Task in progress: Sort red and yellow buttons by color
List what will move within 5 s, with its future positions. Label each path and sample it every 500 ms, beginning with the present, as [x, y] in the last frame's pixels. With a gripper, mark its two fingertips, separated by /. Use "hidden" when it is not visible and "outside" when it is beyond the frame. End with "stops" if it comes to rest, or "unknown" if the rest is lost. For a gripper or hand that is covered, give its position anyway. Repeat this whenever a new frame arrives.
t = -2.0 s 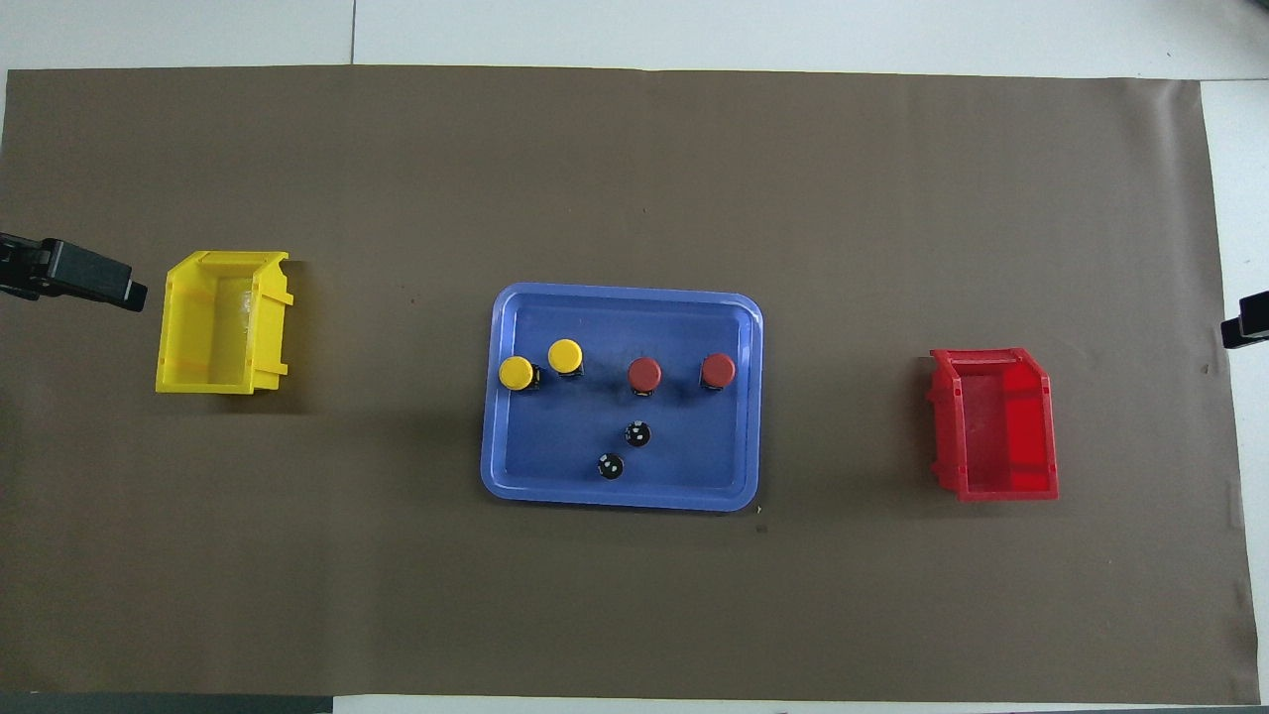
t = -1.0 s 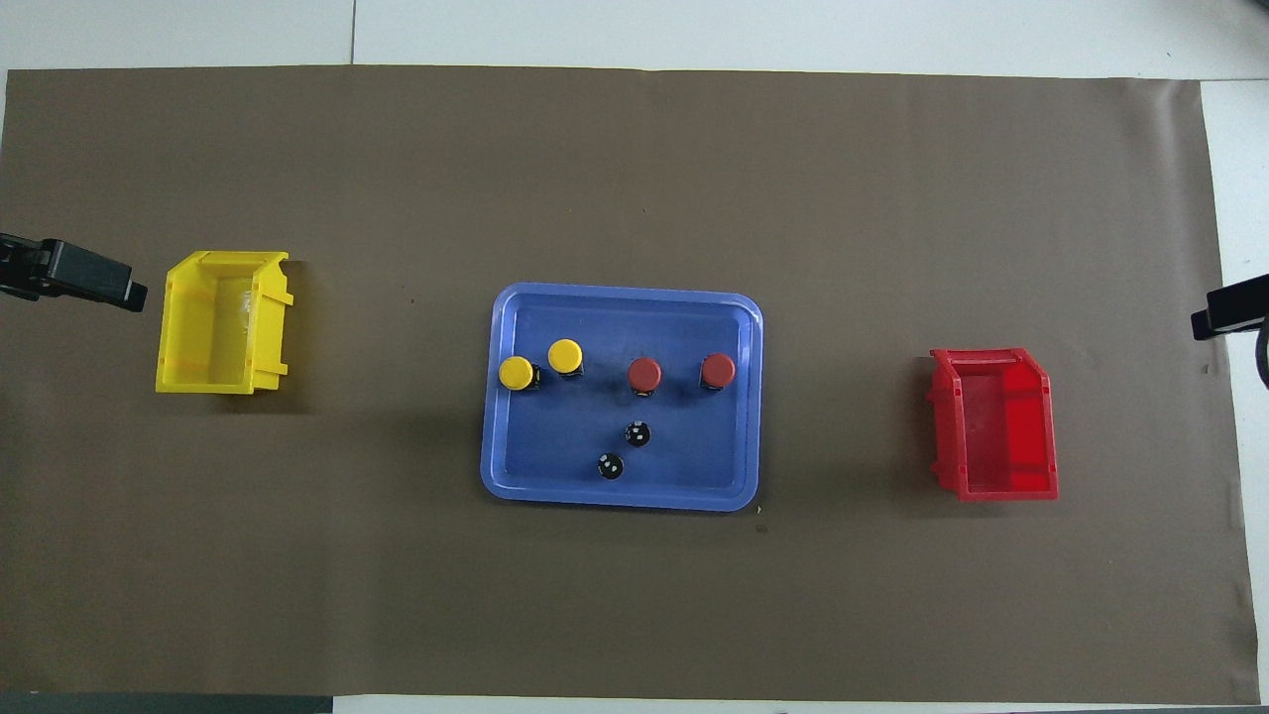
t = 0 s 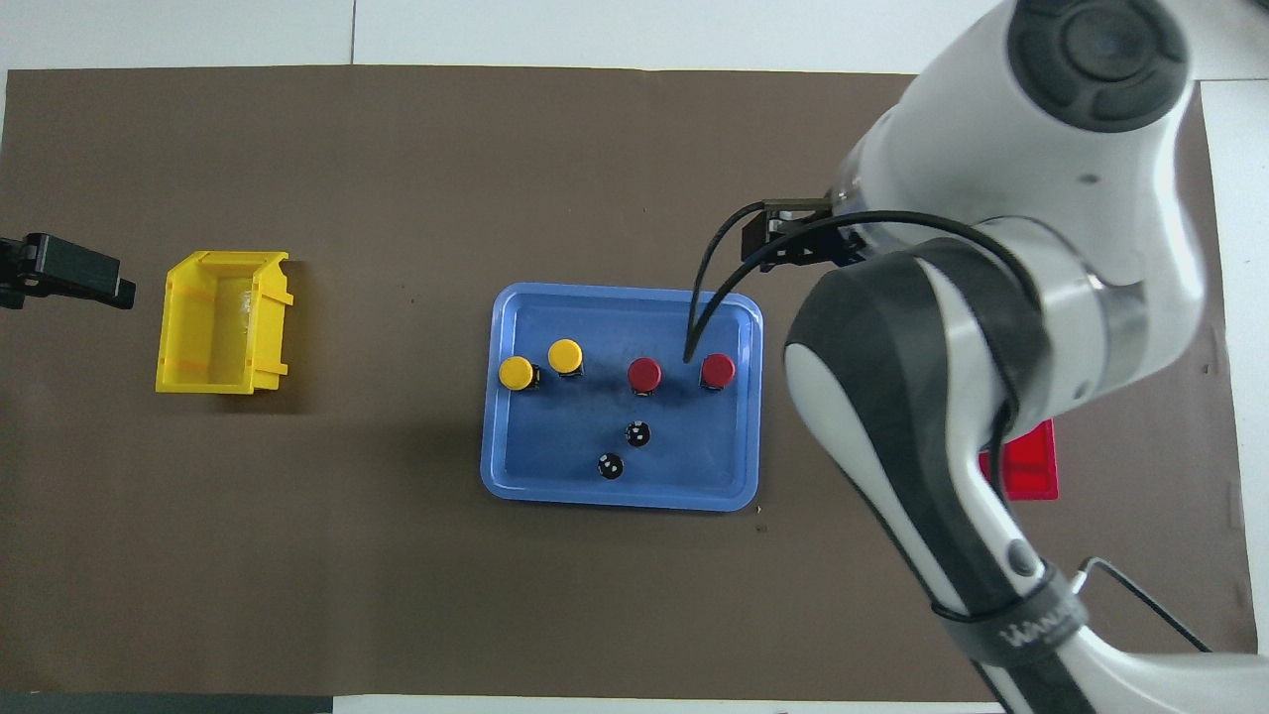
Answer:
red push button: [718, 371] [718, 371] [718, 371] hidden hidden hidden [1011, 371] [1037, 433] [1008, 447] [998, 457] [992, 453]
robot's left gripper: [120, 294]/[16, 295] [110, 291]/[2, 301] [107, 291]/outside [103, 291]/outside [96, 291]/outside [84, 291]/outside [224, 288]/[125, 303] [435, 311]/[346, 331] [531, 335]/[463, 351] [542, 364]/[481, 375] [538, 368]/[481, 379]
robot's right gripper: [808, 280]/[719, 277] [778, 350]/[705, 350] [756, 362]/[697, 363] [742, 367]/[690, 370] [737, 372]/[698, 374] [747, 358]/[714, 359] [1028, 360]/[992, 364] [1058, 428]/[1026, 432] [1031, 450]/[1000, 455] [1020, 455]/[990, 461] [1006, 453]/[971, 461]

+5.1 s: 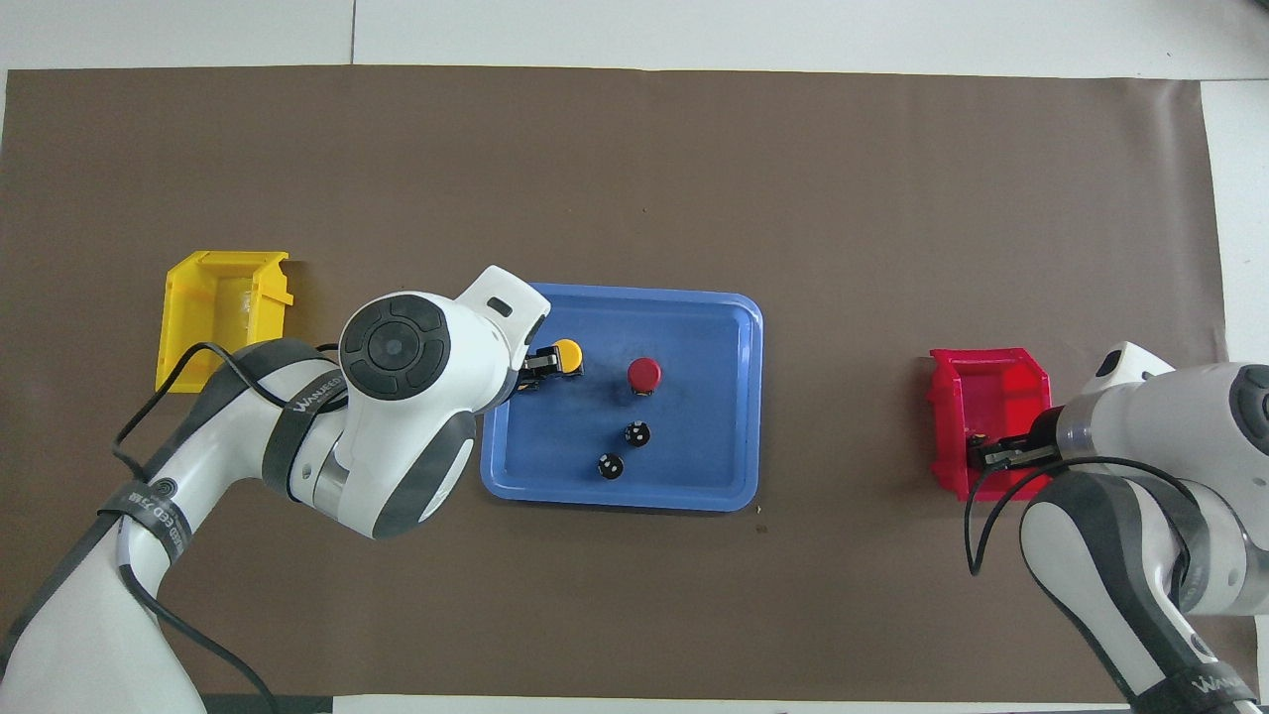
red push button: [644, 375] [644, 375] [644, 375] [644, 375] [644, 375] [644, 375] hidden hidden hidden hidden [825, 348]
yellow push button: [520, 373] [520, 373] [520, 373] [393, 367] [135, 342] [140, 328] [151, 333] [155, 341] [163, 357] [181, 367] [191, 365]
robot's left gripper: [538, 367]/[482, 378] [536, 366]/[488, 376] [528, 369]/[496, 375] [403, 351]/[364, 359] [124, 326]/[84, 335] [130, 310]/[92, 320] [161, 302]/[126, 311] [146, 334]/[112, 344] [159, 349]/[126, 360] [173, 353]/[141, 366] [205, 343]/[174, 356]
robot's right gripper: [1007, 453]/[971, 461] [1059, 422]/[1012, 433] [1086, 374]/[1020, 388] [1029, 323]/[941, 332] [734, 313]/[669, 314] [668, 345]/[610, 348] [666, 362]/[614, 364] [666, 366]/[616, 368] [667, 374]/[623, 376] [678, 360]/[647, 361] [967, 330]/[933, 334]

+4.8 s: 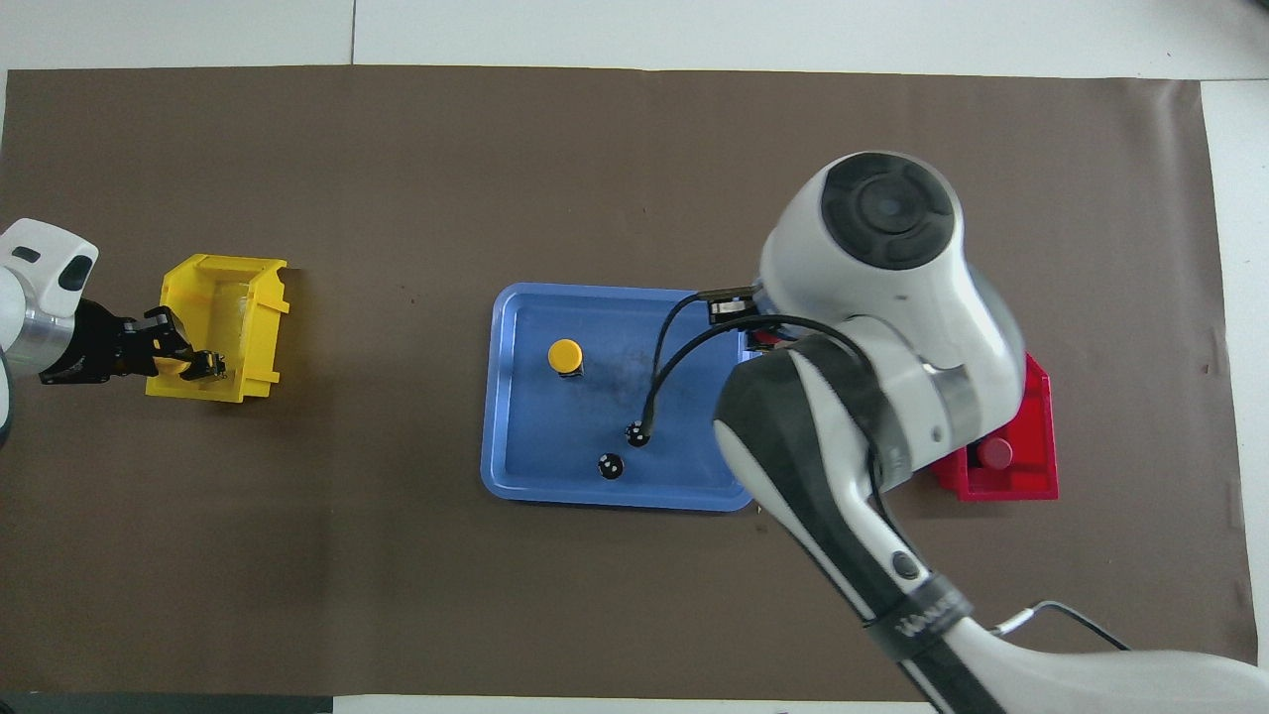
red push button: [765, 335] [886, 361] [996, 386] [1000, 394] [989, 400] stops
robot's left gripper: [185, 349]/[153, 362] [206, 343]/[175, 356] [211, 354]/[179, 366] [209, 355]/[178, 367] [208, 353]/[177, 365] [204, 337]/[148, 358] [187, 296]/[105, 329] [486, 304]/[413, 340] [570, 329]/[501, 360] [609, 348]/[549, 373] [588, 349]/[539, 370]
robot's right gripper: [818, 320]/[784, 323] [1030, 359]/[998, 363] [1005, 379]/[975, 384] [1011, 388]/[982, 392] [1000, 397]/[972, 402] [1029, 382]/[973, 392] [1142, 319]/[1054, 334] [1235, 329]/[1132, 338] [1267, 332]/[1164, 334] stops

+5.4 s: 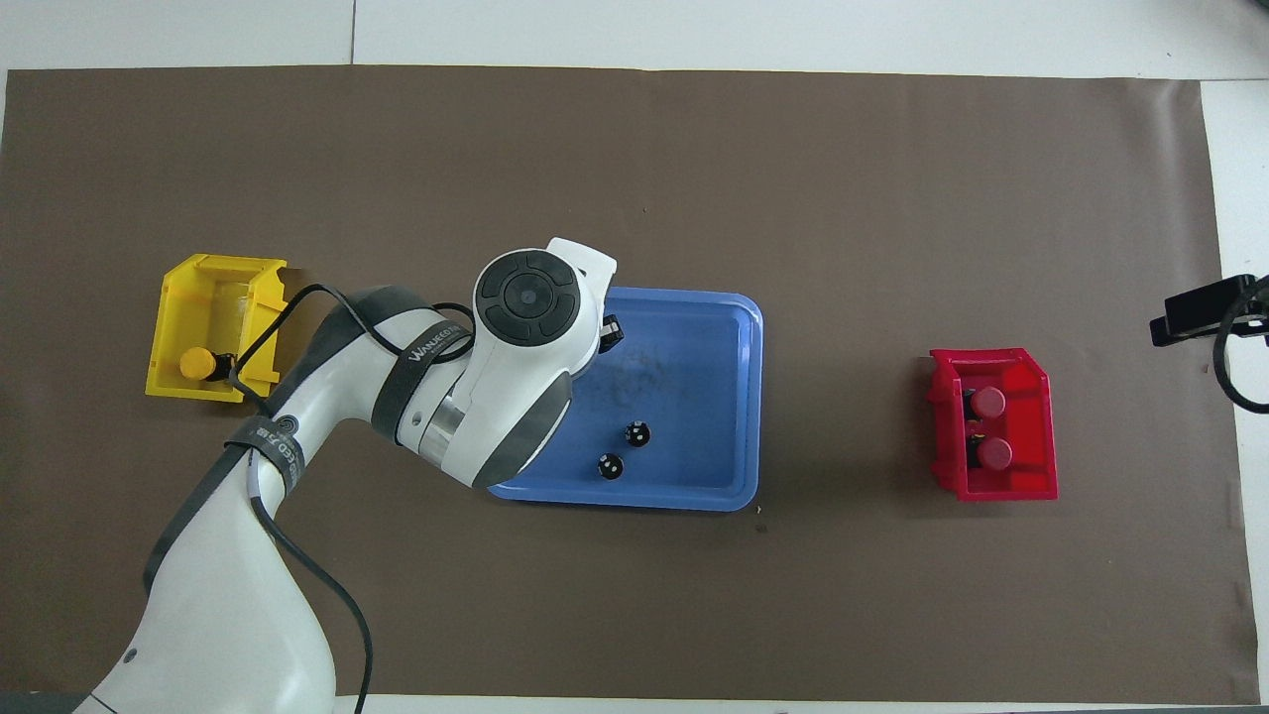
yellow push button: hidden [367, 280] [112, 259] [147, 277] [184, 296] [207, 305] [214, 305] stops
robot's left gripper: [578, 353]/[549, 365] [421, 281]/[387, 299] [114, 248]/[77, 266] [154, 265]/[120, 281] [192, 292]/[161, 307] [222, 296]/[191, 310] [228, 298]/[197, 311] [238, 288]/[170, 317] [210, 279]/[129, 305] [133, 284]/[37, 303] [135, 304]/[25, 313]

